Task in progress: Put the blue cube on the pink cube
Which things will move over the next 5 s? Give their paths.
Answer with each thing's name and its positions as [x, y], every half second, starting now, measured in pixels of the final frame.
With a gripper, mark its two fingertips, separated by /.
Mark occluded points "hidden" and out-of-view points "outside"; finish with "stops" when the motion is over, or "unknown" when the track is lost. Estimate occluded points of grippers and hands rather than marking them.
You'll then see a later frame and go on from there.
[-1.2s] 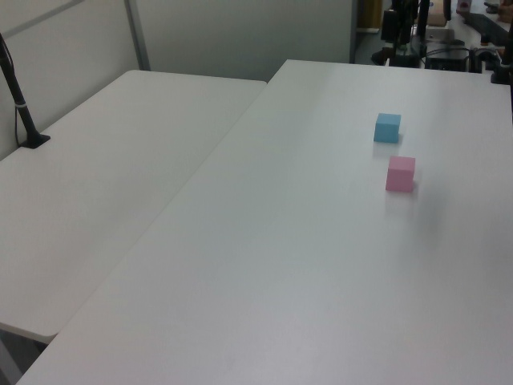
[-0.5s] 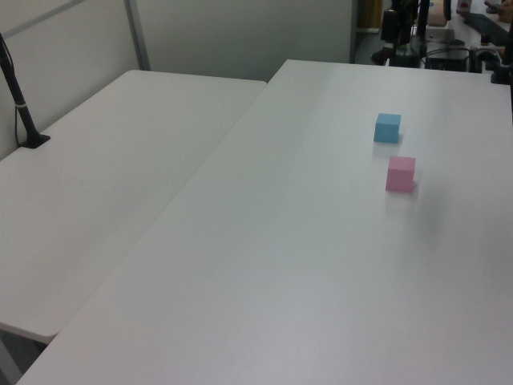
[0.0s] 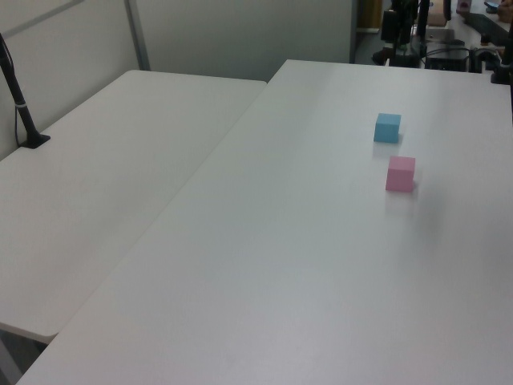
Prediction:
blue cube: [387, 128] [387, 128] [387, 128] [387, 128] [387, 128] [388, 127] [394, 119] [417, 111] [412, 141] [404, 152] [403, 154]
gripper: [405, 44]/[391, 59] [404, 42]/[397, 57] [409, 41]/[405, 56] [397, 82]/[392, 96] [393, 104]/[388, 120] [396, 117]/[391, 133] [401, 113]/[398, 123] [424, 101]/[425, 111] [421, 139]/[421, 151] [411, 144]/[410, 156] [411, 138]/[409, 158]

